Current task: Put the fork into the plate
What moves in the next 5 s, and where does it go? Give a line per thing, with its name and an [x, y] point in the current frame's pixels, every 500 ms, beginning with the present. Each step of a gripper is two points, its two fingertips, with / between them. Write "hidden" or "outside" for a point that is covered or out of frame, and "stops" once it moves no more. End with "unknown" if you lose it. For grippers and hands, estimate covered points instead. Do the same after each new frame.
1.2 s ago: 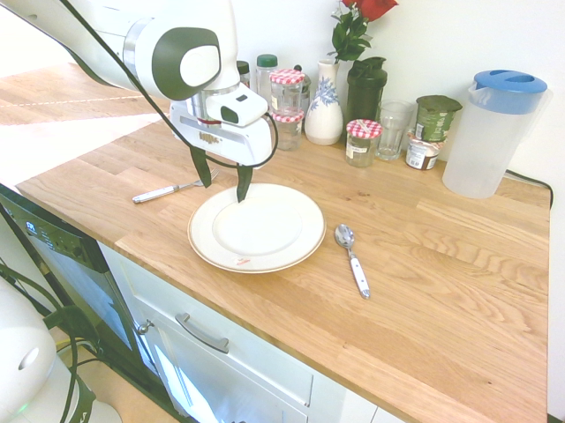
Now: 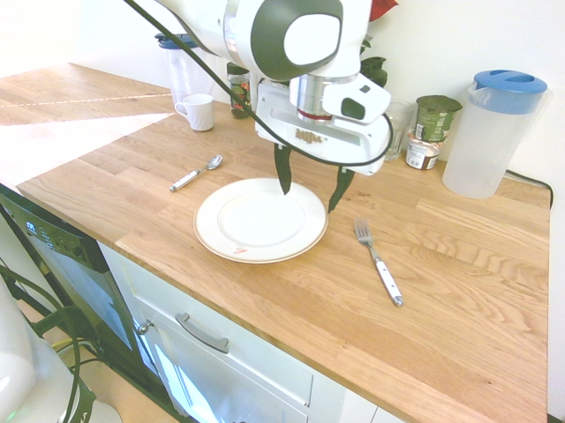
white-handled fork: [378, 261] [378, 261] [378, 261] [378, 261] [378, 262] [379, 262] [381, 254] [379, 221] [328, 197] [287, 201] [269, 217]
gripper: [331, 207]/[290, 190] [376, 240]/[328, 224] [396, 274]/[347, 259] [401, 278]/[353, 262] [406, 283]/[367, 268] [391, 284]/[376, 278] [383, 278]/[377, 276] [376, 238]/[371, 236] [319, 197]/[315, 196] [268, 213]/[263, 211] [267, 233]/[262, 231]

